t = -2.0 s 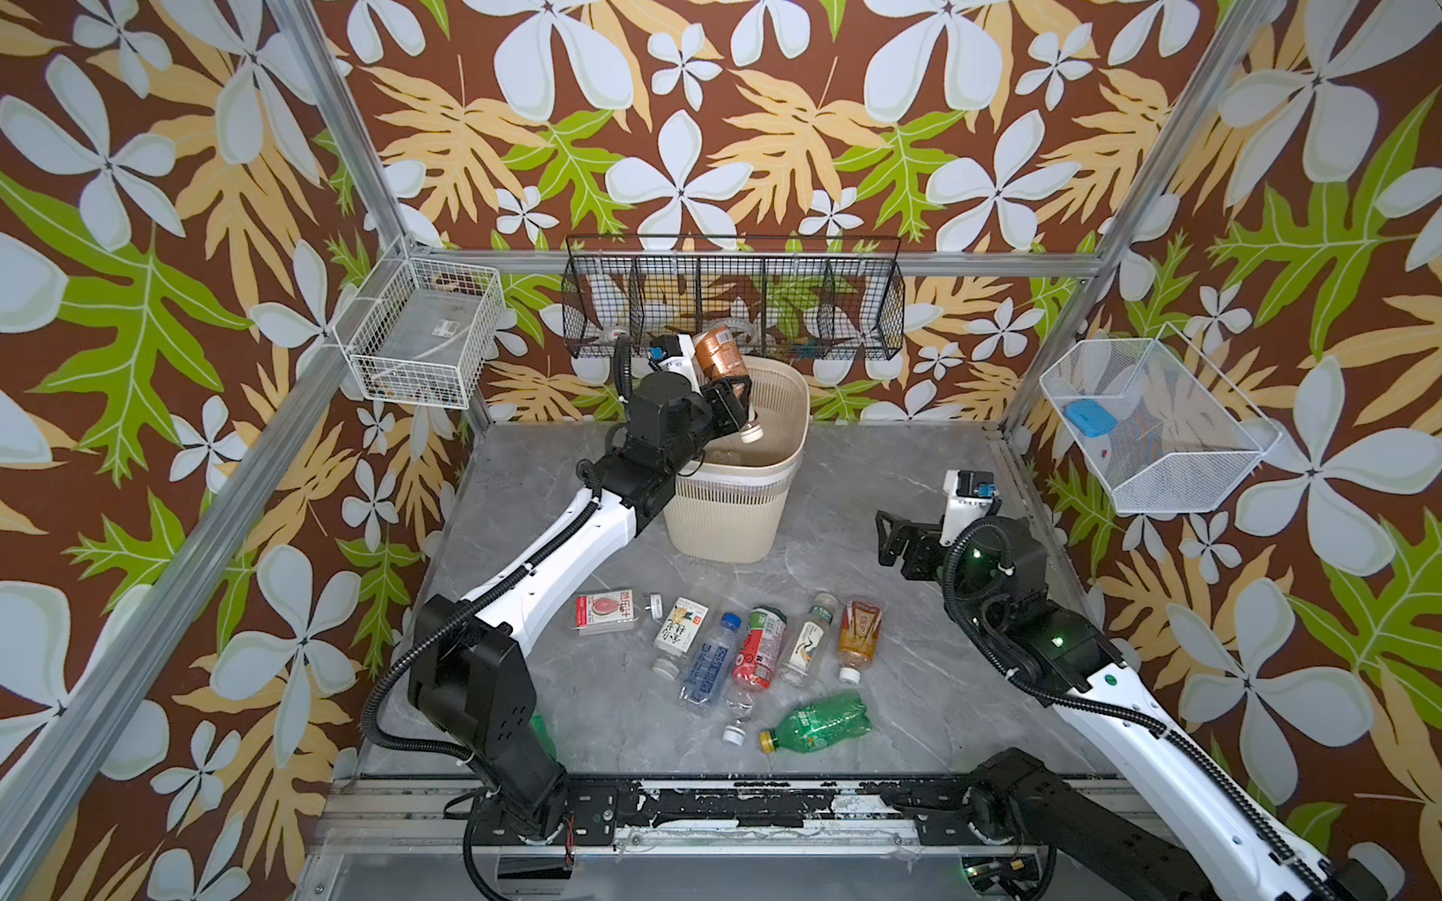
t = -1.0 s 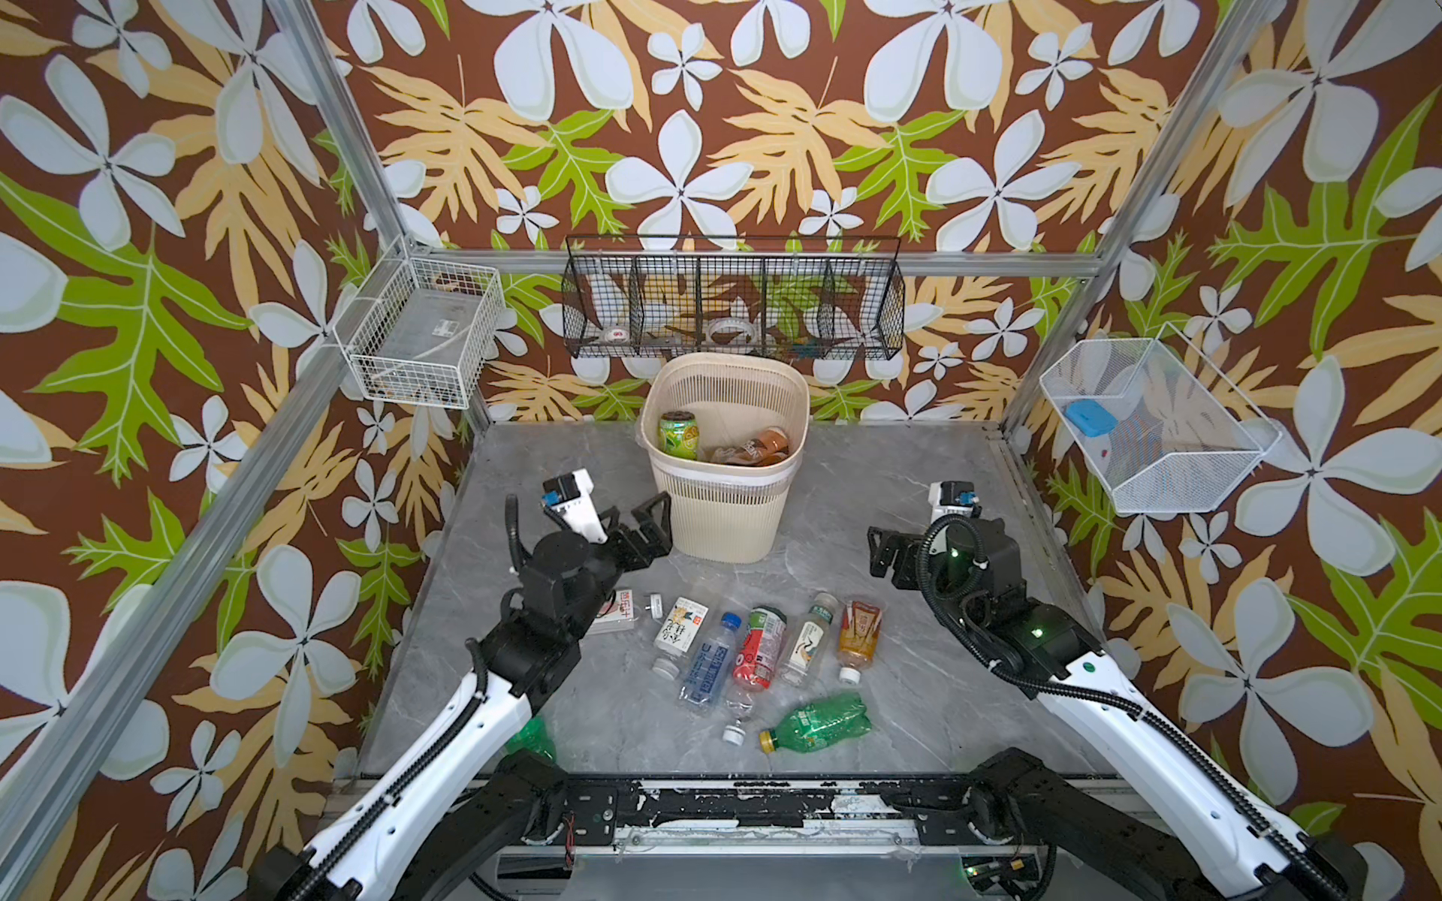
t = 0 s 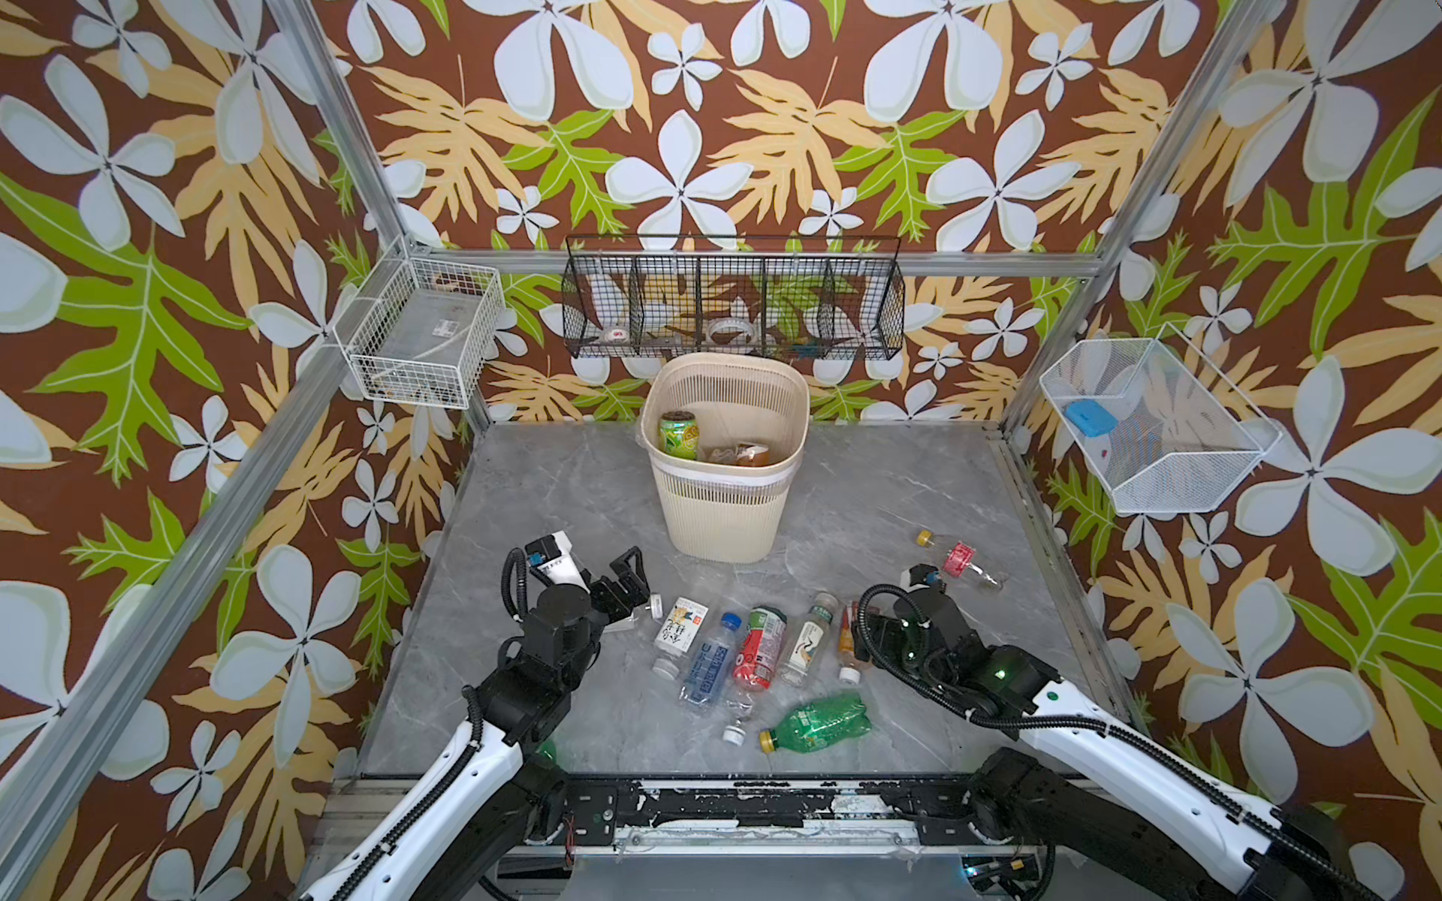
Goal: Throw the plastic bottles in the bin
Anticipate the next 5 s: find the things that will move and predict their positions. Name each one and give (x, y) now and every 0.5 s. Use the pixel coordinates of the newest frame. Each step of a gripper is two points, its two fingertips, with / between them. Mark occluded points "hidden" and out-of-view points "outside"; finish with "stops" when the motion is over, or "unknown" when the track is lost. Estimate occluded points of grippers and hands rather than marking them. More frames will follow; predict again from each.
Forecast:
amber tea bottle: (858, 635) (858, 635) (862, 627) (866, 580) (844, 436) (769, 390) (760, 451) stops
robot's left gripper: (589, 572)/(637, 550) (586, 573)/(635, 551) (582, 578)/(631, 554) (581, 582)/(631, 558) (577, 599)/(624, 573) (573, 600)/(620, 573) (575, 598)/(622, 571) (592, 596)/(639, 572) (635, 614)/(679, 600) (652, 632)/(700, 624) (656, 628)/(706, 625)
robot's right gripper: (853, 627)/(902, 638) (844, 629)/(891, 639) (844, 628)/(873, 634) (853, 584)/(882, 589) (813, 413)/(845, 415) (750, 381)/(782, 378) (760, 396)/(820, 391) (849, 517)/(907, 519) (843, 528)/(900, 533) stops

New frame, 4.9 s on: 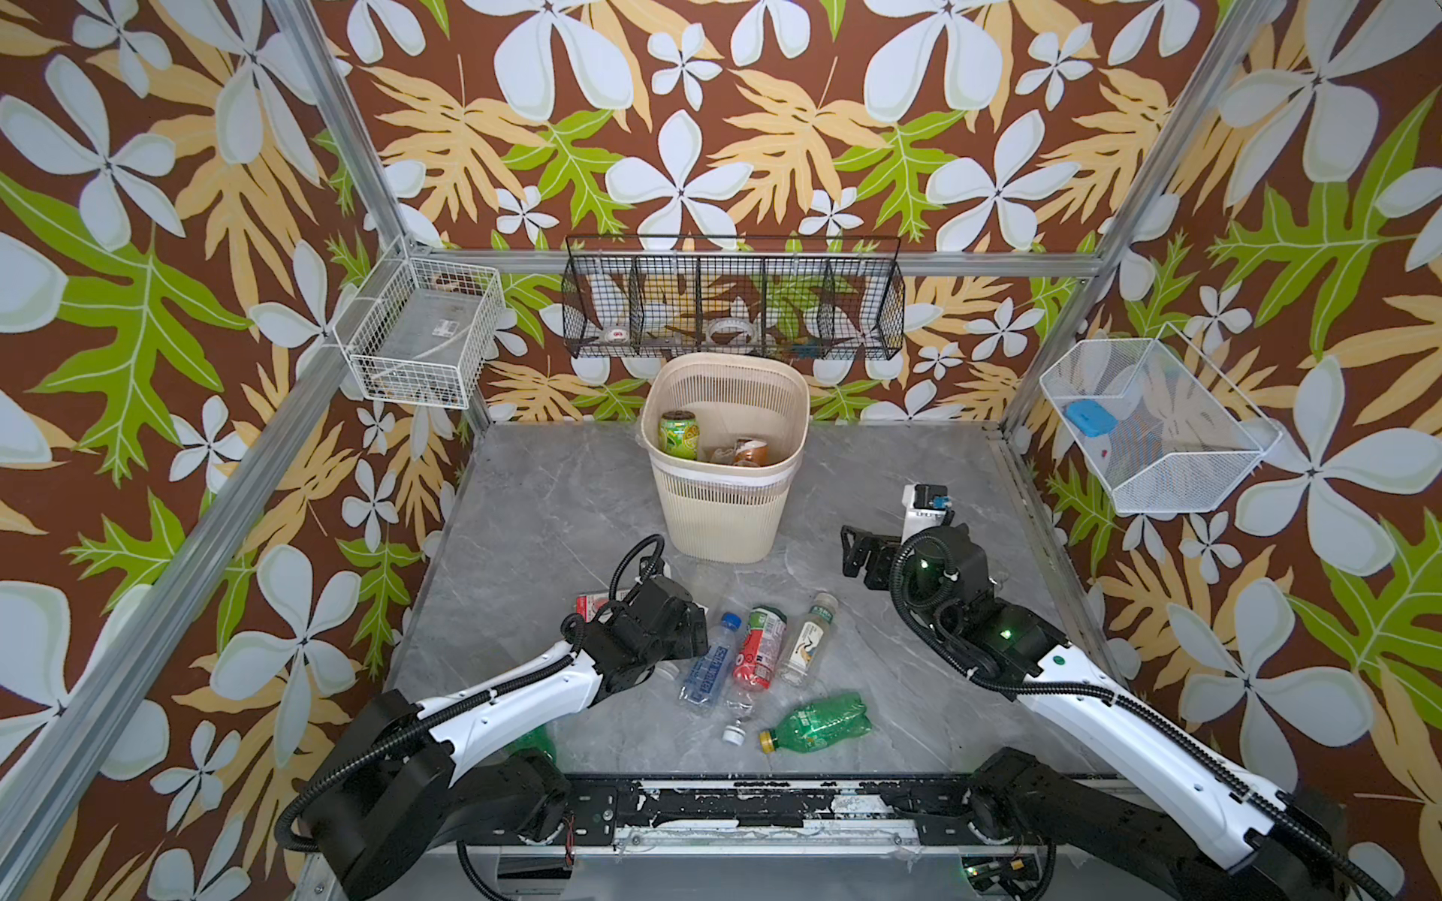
clear bottle with white and yellow label: (685, 622) (688, 618) (689, 613) (674, 595) (640, 574) (640, 487) (686, 405) (712, 383) (733, 424) (743, 444) (743, 444)
robot's left gripper: (655, 628)/(705, 624) (660, 625)/(709, 623) (670, 624)/(707, 623) (661, 596)/(698, 593) (631, 582)/(666, 575) (637, 499)/(676, 494) (699, 388)/(741, 382) (689, 386)/(737, 376) (649, 415)/(709, 402) (617, 573)/(667, 560) (615, 575)/(664, 560)
robot's right gripper: (843, 529)/(900, 535) (845, 530)/(903, 535) (846, 529)/(903, 535) (845, 528)/(903, 534) (845, 528)/(902, 534) (850, 527)/(907, 534) (858, 527)/(917, 534) (861, 527)/(921, 534) (860, 527)/(920, 533) (849, 534)/(906, 540) (815, 592)/(864, 598)

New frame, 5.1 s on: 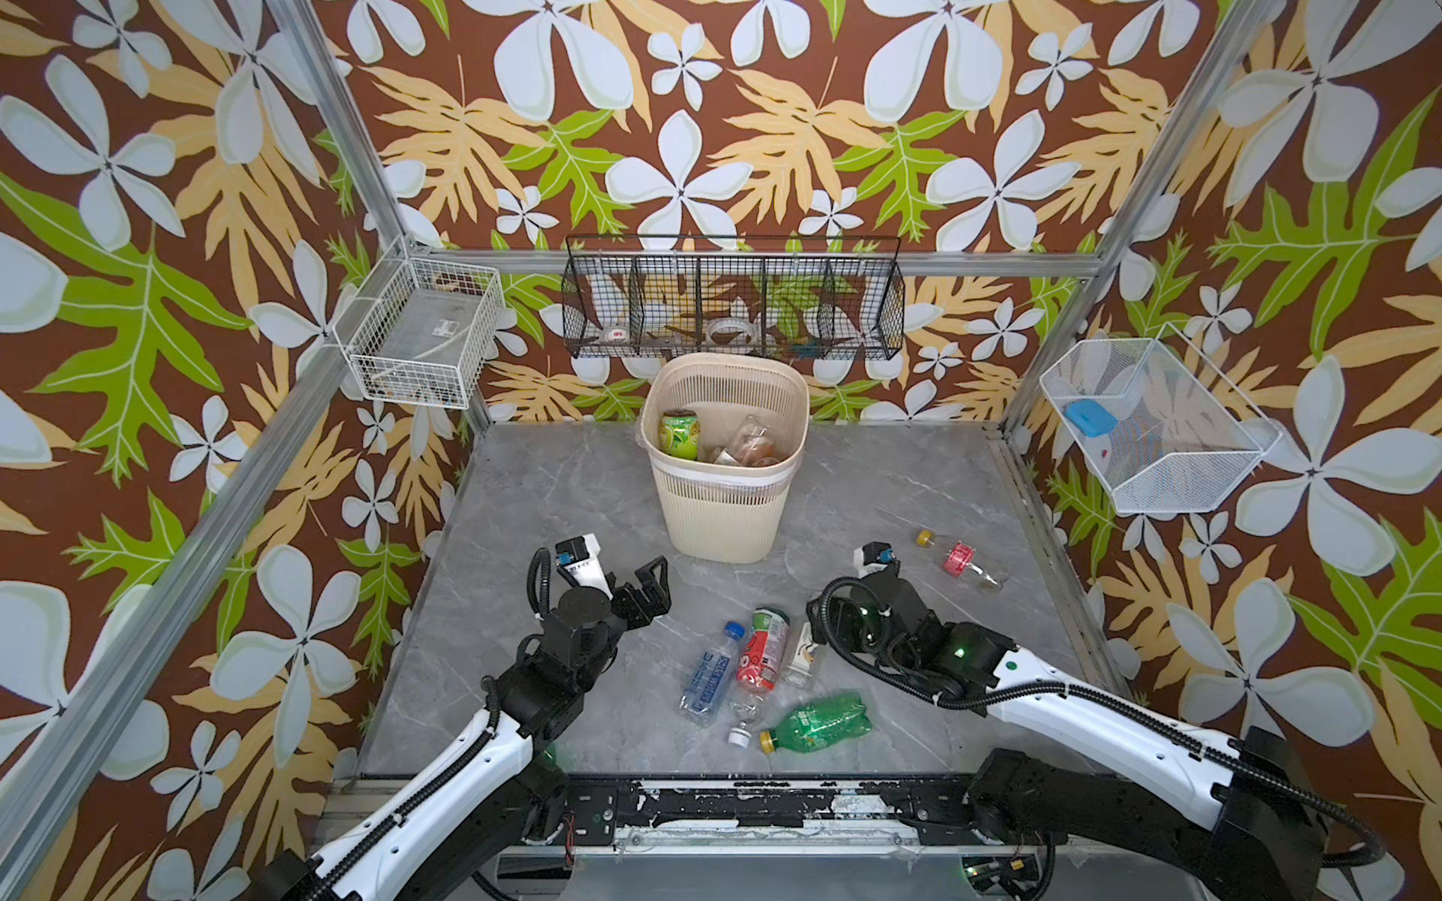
clear bottle with green neck band: (807, 640) (807, 640) (804, 633) (804, 620) (821, 508) (796, 412) (770, 392) (701, 432) (712, 435) stops
robot's left gripper: (614, 576)/(663, 560) (610, 582)/(659, 565) (609, 582)/(658, 564) (607, 583)/(657, 565) (606, 592)/(655, 573) (599, 597)/(648, 577) (598, 600)/(647, 579) (600, 599)/(649, 578) (618, 598)/(664, 580) (667, 634)/(710, 628) (689, 680)/(737, 682)
robot's right gripper: (808, 607)/(856, 612) (789, 641)/(835, 645) (785, 643)/(822, 647) (790, 630)/(820, 633) (807, 523)/(840, 526) (766, 403)/(800, 403) (758, 388)/(793, 388) (786, 385)/(848, 386) (853, 505)/(913, 512) (848, 513)/(905, 520) (845, 518)/(903, 525)

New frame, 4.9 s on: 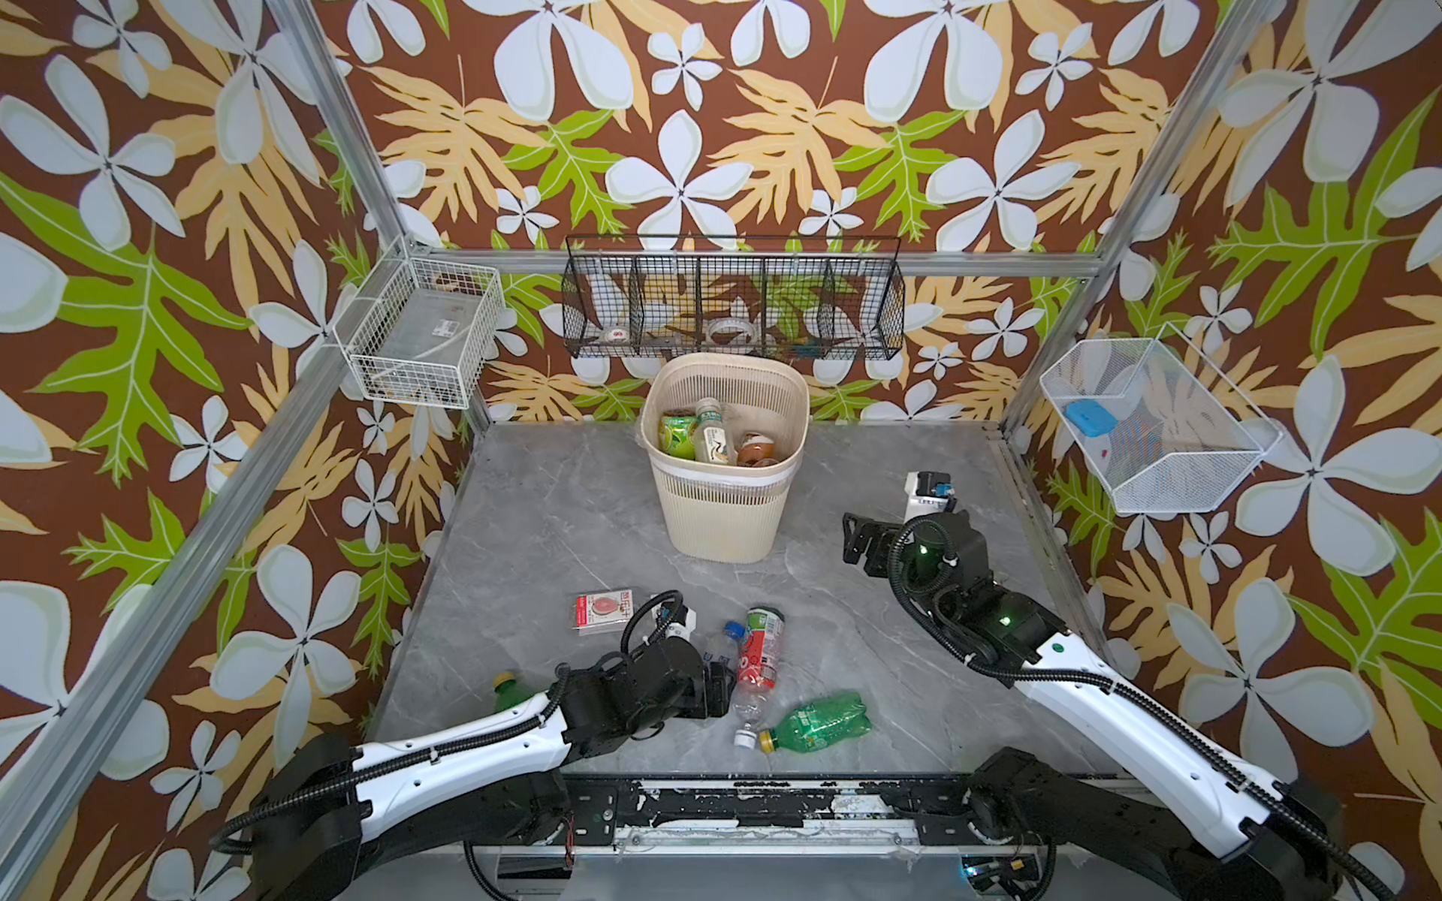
blue-capped water bottle: (712, 671) (712, 671) (713, 667) (701, 644) (679, 589) (685, 497) (729, 415) (747, 415) (746, 434) stops
robot's left gripper: (688, 677)/(735, 678) (687, 681)/(737, 685) (687, 680)/(731, 684) (694, 660)/(723, 662) (672, 607)/(698, 604) (661, 529)/(689, 526) (727, 413)/(755, 410) (739, 410)/(771, 406) (700, 405)/(759, 400) (627, 552)/(678, 541) (614, 565)/(664, 547)
robot's right gripper: (845, 517)/(903, 524) (849, 519)/(907, 526) (850, 521)/(907, 528) (850, 522)/(907, 530) (848, 522)/(905, 530) (845, 520)/(902, 528) (853, 519)/(910, 527) (856, 519)/(914, 528) (855, 520)/(913, 529) (843, 529)/(899, 538) (816, 563)/(866, 571)

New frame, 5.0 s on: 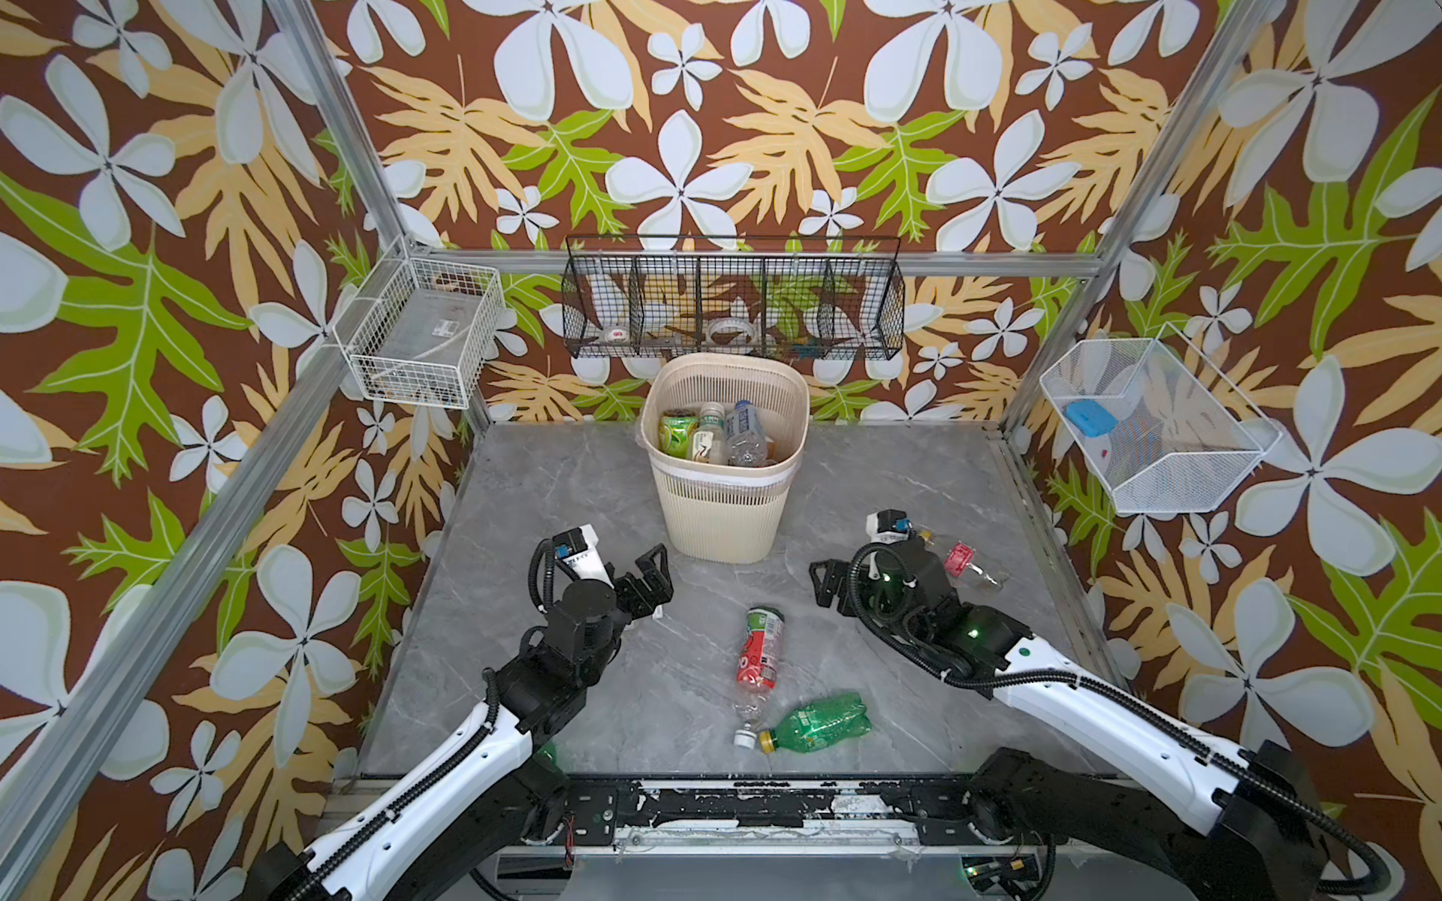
tall bottle with red label: (757, 671) (757, 671) (754, 670) (757, 661) (807, 598) (846, 521) (816, 411) (773, 369) (747, 387) (769, 420) (780, 428)
robot's left gripper: (612, 566)/(663, 548) (591, 581)/(642, 557) (584, 586)/(634, 562) (579, 587)/(630, 562) (580, 590)/(632, 565) (582, 589)/(633, 564) (580, 593)/(630, 566) (579, 595)/(629, 567) (578, 599)/(627, 571) (584, 602)/(633, 574) (592, 603)/(640, 573)
robot's right gripper: (811, 568)/(861, 575) (747, 635)/(797, 633) (735, 648)/(782, 648) (726, 639)/(754, 641) (765, 590)/(790, 594) (833, 496)/(864, 495) (791, 388)/(824, 372) (749, 348)/(780, 326) (702, 375)/(747, 329) (769, 431)/(831, 393) (816, 521)/(874, 504)

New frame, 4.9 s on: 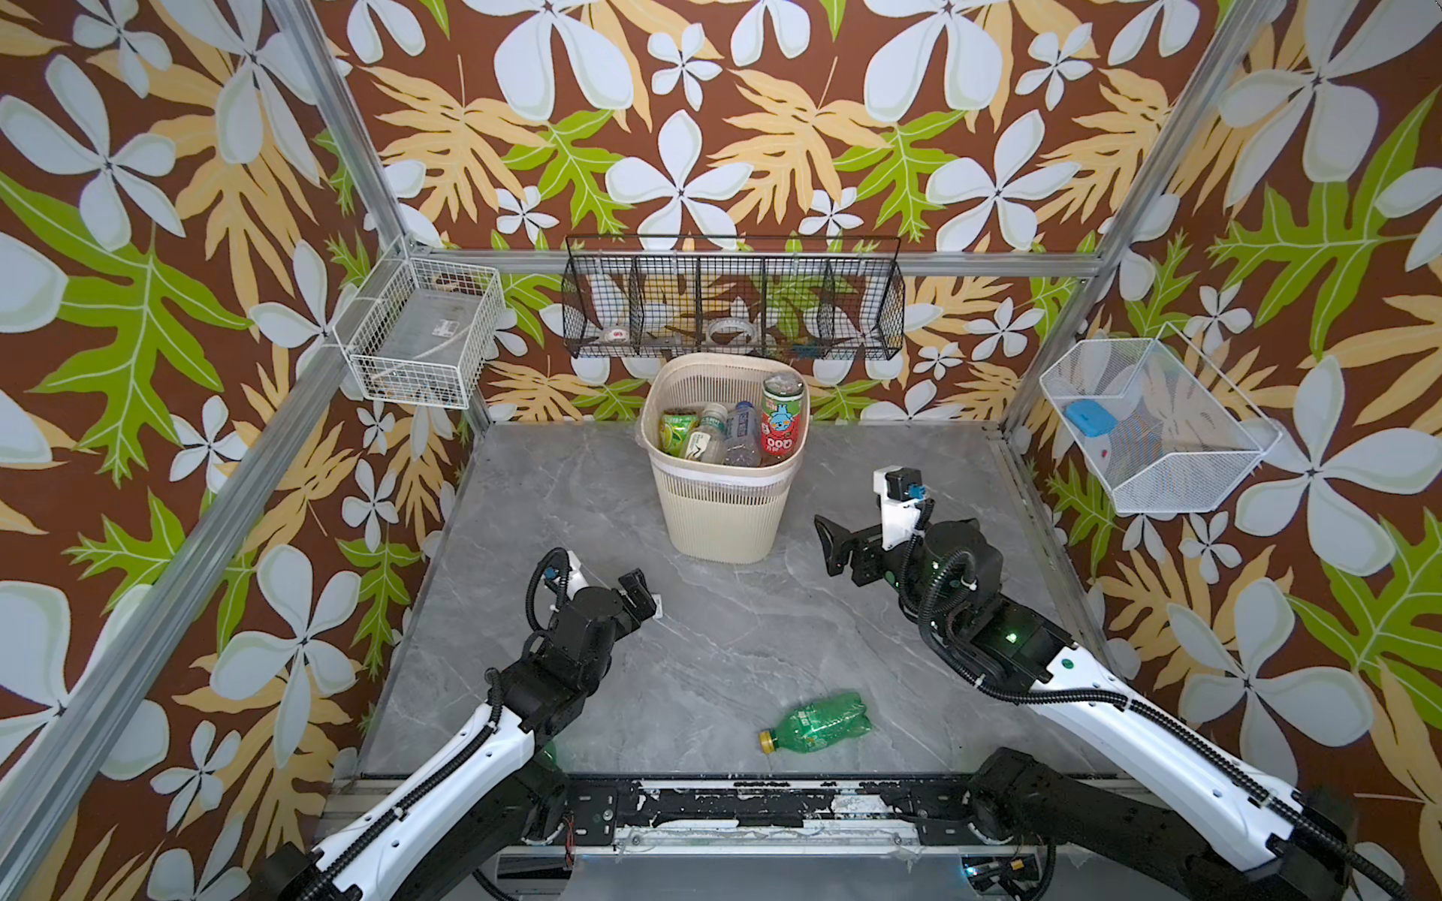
square bottle with pink label: (613, 610) (613, 610) (617, 610) (622, 610) (629, 604) (626, 599) (626, 573) (624, 537) (650, 454) (679, 383) (682, 398)
robot's left gripper: (591, 602)/(640, 573) (591, 623)/(632, 586) (593, 621)/(636, 586) (602, 614)/(647, 587) (611, 616)/(656, 595) (613, 612)/(647, 599) (618, 578)/(647, 565) (618, 556)/(643, 544) (618, 459)/(650, 450) (671, 381)/(708, 377) (658, 387)/(713, 382)

